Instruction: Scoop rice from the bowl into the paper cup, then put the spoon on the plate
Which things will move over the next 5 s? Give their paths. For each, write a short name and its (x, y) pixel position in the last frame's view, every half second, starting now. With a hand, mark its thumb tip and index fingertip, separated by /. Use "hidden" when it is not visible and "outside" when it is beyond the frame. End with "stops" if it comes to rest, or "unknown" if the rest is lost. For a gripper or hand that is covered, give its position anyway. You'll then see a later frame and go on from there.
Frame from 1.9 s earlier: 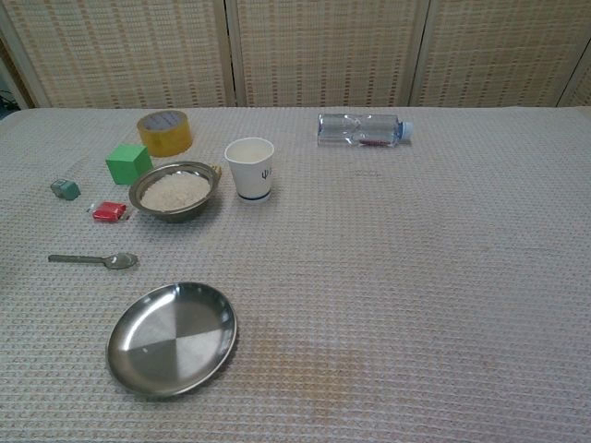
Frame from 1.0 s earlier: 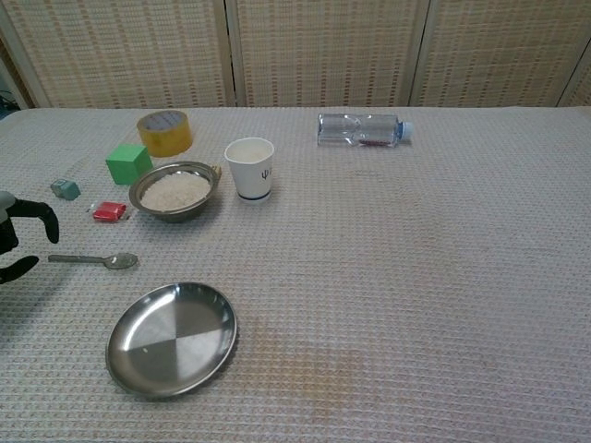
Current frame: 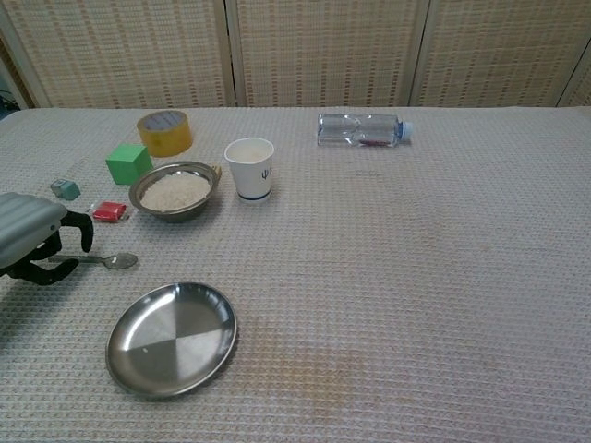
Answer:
metal spoon: (98, 260) (98, 260) (96, 261) (92, 259) (78, 243) (74, 192) (97, 154) (124, 159) (137, 160) (140, 164) (141, 168)
five-fingered robot hand: (77, 262)/(87, 250) (73, 263)/(81, 253) (71, 264)/(77, 254) (68, 262)/(73, 252) (53, 245)/(59, 236) (47, 191)/(53, 182) (70, 152)/(74, 143) (100, 153)/(105, 144) (120, 150)/(126, 142) (127, 154)/(132, 146) (130, 159)/(136, 150)

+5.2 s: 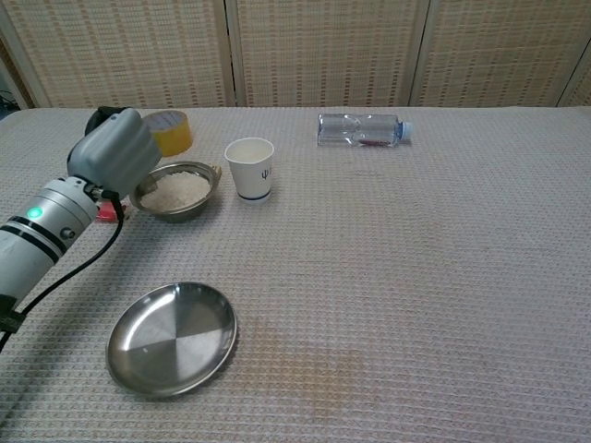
metal spoon: (141, 170) (144, 171) (142, 172) (135, 174) (133, 175) (132, 169) (139, 160) (155, 149) (189, 139) (214, 141) (225, 141)
five-fingered robot hand: (131, 161)/(138, 152) (134, 162)/(140, 153) (128, 162)/(135, 153) (115, 165)/(122, 157) (107, 165)/(113, 157) (104, 161)/(109, 152) (109, 154)/(114, 146) (124, 144)/(129, 136) (157, 135)/(160, 127) (181, 134)/(185, 127) (196, 131)/(201, 124)

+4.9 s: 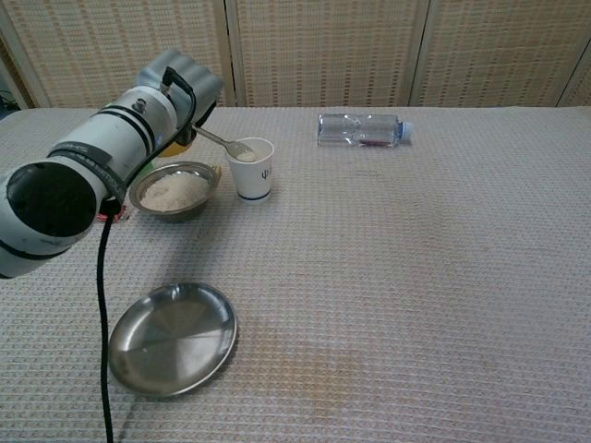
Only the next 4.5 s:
metal spoon: (225, 143) (224, 135) (230, 137) (226, 132) (222, 109) (183, 155) (140, 320) (166, 336) (180, 339) (182, 338)
five-fingered robot hand: (194, 133)/(199, 126) (203, 125)/(209, 117) (214, 126)/(221, 119) (210, 121)/(216, 113) (199, 99)/(205, 90) (151, 151)/(157, 141) (106, 314)/(115, 305) (132, 326)/(141, 317) (144, 334)/(178, 298) (44, 264)/(87, 174)

